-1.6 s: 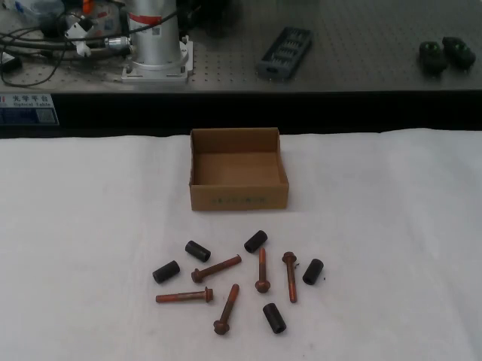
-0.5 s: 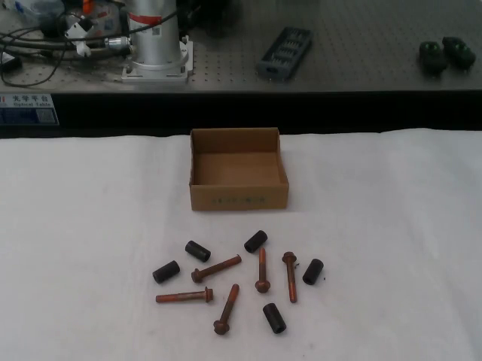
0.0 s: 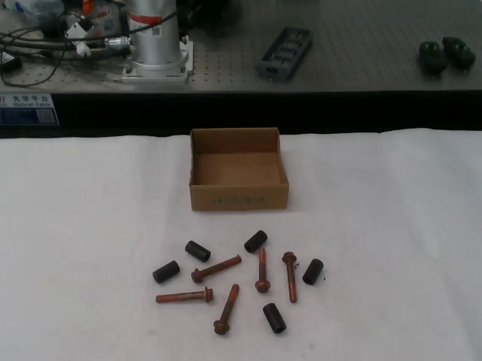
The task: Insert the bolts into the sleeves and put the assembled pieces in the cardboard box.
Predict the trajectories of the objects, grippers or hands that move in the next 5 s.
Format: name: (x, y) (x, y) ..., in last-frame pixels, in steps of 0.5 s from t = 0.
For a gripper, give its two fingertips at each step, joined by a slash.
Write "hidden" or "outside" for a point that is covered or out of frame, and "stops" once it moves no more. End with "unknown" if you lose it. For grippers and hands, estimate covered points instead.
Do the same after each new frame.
rusty flange bolt: (186, 296) (186, 296) (186, 296) (186, 296) (186, 296) (186, 296) (186, 296) (189, 296) (195, 296) (203, 296) (203, 297)
robot's left gripper: outside (5, 320)/(6, 320) (12, 234)/(13, 234) (136, 60)/(137, 61) (223, 108)/(224, 109) (243, 194)/(248, 215) (220, 221)/(223, 237) (219, 235)/(223, 251) (229, 237)/(233, 256) (248, 228)/(251, 247) (247, 237)/(249, 247)

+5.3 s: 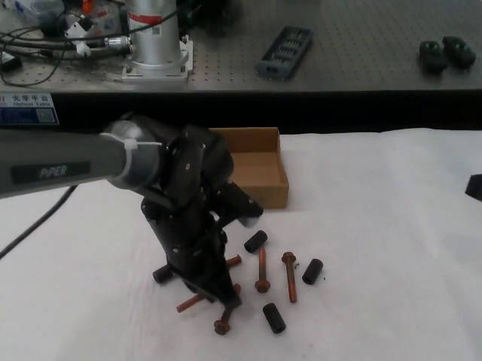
rusty flange bolt: (202, 297) (177, 185) (134, 173) (85, 228) (77, 238) (77, 238) (77, 242) (78, 242) (114, 231) (192, 234) (281, 249)
black cylindrical sleeve: (274, 318) (274, 318) (274, 318) (274, 318) (274, 318) (276, 318) (278, 318) (278, 319) (273, 312) (283, 312) (304, 320)
robot's left gripper: (248, 228)/(252, 232) (208, 57)/(214, 60) (142, 101)/(148, 104) (76, 112)/(82, 115) (63, 110)/(69, 112) (63, 110)/(69, 112) (64, 114)/(70, 117) (64, 114)/(70, 117) (87, 100)/(91, 105) (262, 123)/(265, 131) (370, 157)/(375, 169)
robot's right gripper: (476, 186)/(478, 188) (413, 165)/(415, 165) (331, 221)/(334, 220) (289, 325)/(291, 324) (248, 308)/(270, 298) (260, 310)/(277, 302) (273, 320)/(290, 311) (275, 319)/(283, 315) (261, 317)/(269, 310) (330, 336)/(337, 325) (338, 348)/(345, 334)

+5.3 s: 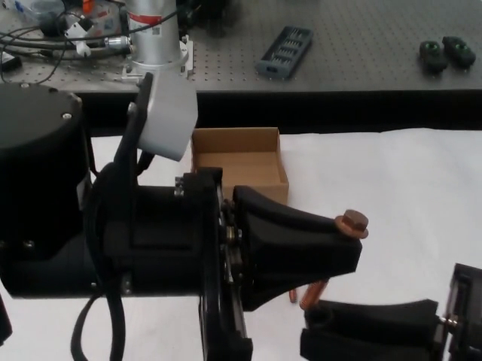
rusty flange bolt: (334, 258) (309, 202) (302, 186) (295, 170) (288, 152) (285, 139) (285, 140) (283, 139) (278, 134) (278, 131) (282, 156)
black cylindrical sleeve: (317, 325) (307, 265) (296, 242) (284, 218) (273, 210) (266, 216) (265, 212) (263, 205) (259, 195) (260, 184) (281, 158)
robot's left gripper: (368, 141)/(372, 153) (313, 64)/(320, 74) (291, 24)/(299, 34) (291, 22)/(298, 32) (288, 14)/(296, 23) outside/(286, 3) outside/(285, 3) outside outside outside outside/(280, 3)
robot's right gripper: (311, 328)/(318, 314) (306, 263)/(314, 254) (264, 246)/(271, 238) (276, 203)/(283, 197) (269, 218)/(276, 211) (264, 220)/(269, 212) (268, 212)/(273, 205) (254, 199)/(260, 192) (253, 200)/(259, 193) (255, 186)/(262, 179) (280, 149)/(286, 143)

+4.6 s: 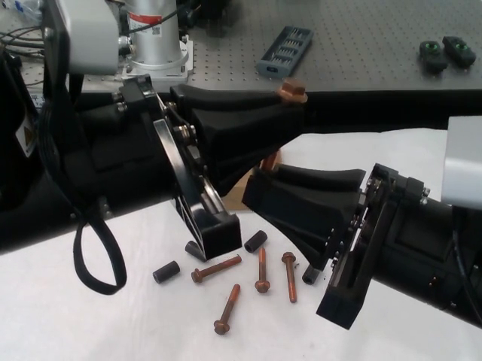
rusty flange bolt: (278, 131) (282, 162) (308, 110) (282, 80) (252, 101) (253, 128) (262, 154) (263, 167) (251, 170) (244, 171) (245, 171)
black cylindrical sleeve: (261, 181) (285, 153) (310, 101) (281, 67) (250, 93) (251, 122) (261, 148) (262, 164) (250, 168) (243, 168) (244, 168)
robot's left gripper: outside outside outside (77, 91)/(86, 93) (46, 187)/(54, 188) (45, 202)/(53, 204) (45, 202)/(53, 204) (45, 202)/(53, 204) (45, 202)/(53, 204) (76, 211)/(90, 216) (144, 188)/(165, 200)
robot's right gripper: (258, 179)/(264, 173) (284, 145)/(291, 140) (317, 70)/(324, 70) (274, 65)/(282, 65) (245, 101)/(251, 100) (254, 150)/(260, 150) (264, 151)/(271, 150) (262, 157)/(272, 157) (263, 156)/(274, 155) (292, 68)/(302, 67) outside

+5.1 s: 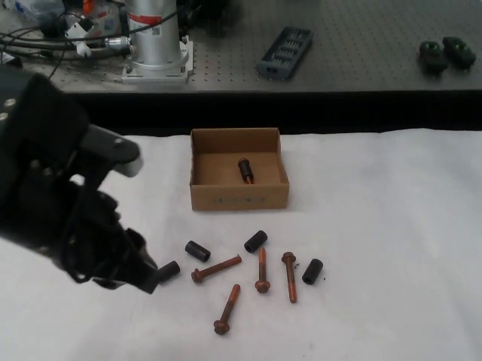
black cylindrical sleeve: (166, 272) (166, 272) (166, 272) (166, 272) (166, 272) (168, 273) (169, 271) (157, 230) (110, 235) (69, 275) (64, 293)
robot's left gripper: (152, 178)/(172, 190) (179, 192)/(194, 208) (185, 184)/(199, 201) (199, 172)/(211, 188) (193, 192)/(205, 208) (192, 211)/(204, 227) (196, 218)/(203, 226) (193, 142)/(203, 147) (118, 152)/(130, 158) (61, 179)/(75, 186) (42, 192)/(57, 200)
robot's right gripper: outside outside outside outside outside outside outside outside (363, 215)/(367, 208) (237, 200)/(239, 192) (222, 263)/(223, 244)

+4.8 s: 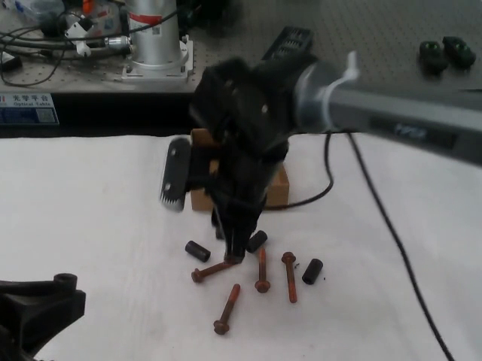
black cylindrical sleeve: (64, 289) (64, 299) (64, 308) (64, 308) (74, 308) (181, 314) (279, 311) (302, 287) (301, 273) (300, 261) (296, 256)
rusty flange bolt: (215, 269) (215, 269) (215, 269) (216, 272) (200, 222) (297, 171) (378, 139) (339, 180) (306, 198) (301, 200) (293, 204)
robot's left gripper: (49, 196)/(64, 204) (50, 211)/(64, 219) (52, 219)/(67, 227) (53, 219)/(67, 228) (58, 221)/(72, 229) (139, 212)/(147, 227) (295, 237)/(303, 260) (304, 208)/(313, 231) (297, 190)/(308, 212) (295, 179)/(305, 202) (293, 176)/(304, 198)
robot's right gripper: (225, 247)/(227, 229) (211, 266)/(211, 248) (211, 279)/(212, 262) (210, 272)/(210, 269) (189, 208)/(192, 205) (260, 187)/(264, 183) (409, 97)/(412, 93) (328, 192)/(330, 187) (300, 180)/(302, 176) (300, 179)/(303, 174) (288, 185)/(291, 181)

